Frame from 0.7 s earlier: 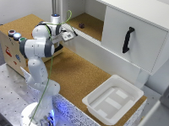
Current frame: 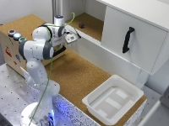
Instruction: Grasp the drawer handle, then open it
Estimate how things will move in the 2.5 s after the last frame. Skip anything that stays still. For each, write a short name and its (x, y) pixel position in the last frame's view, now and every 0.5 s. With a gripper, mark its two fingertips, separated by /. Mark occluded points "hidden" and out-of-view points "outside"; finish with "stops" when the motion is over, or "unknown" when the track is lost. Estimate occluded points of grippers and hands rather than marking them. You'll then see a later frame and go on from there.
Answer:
wooden drawer with black handle: (46, 50) (50, 51) (52, 53) (54, 54) stops
gripper: (61, 46)/(61, 46) (64, 48)/(64, 48) (67, 49)/(67, 49) (69, 50)/(69, 50) stops

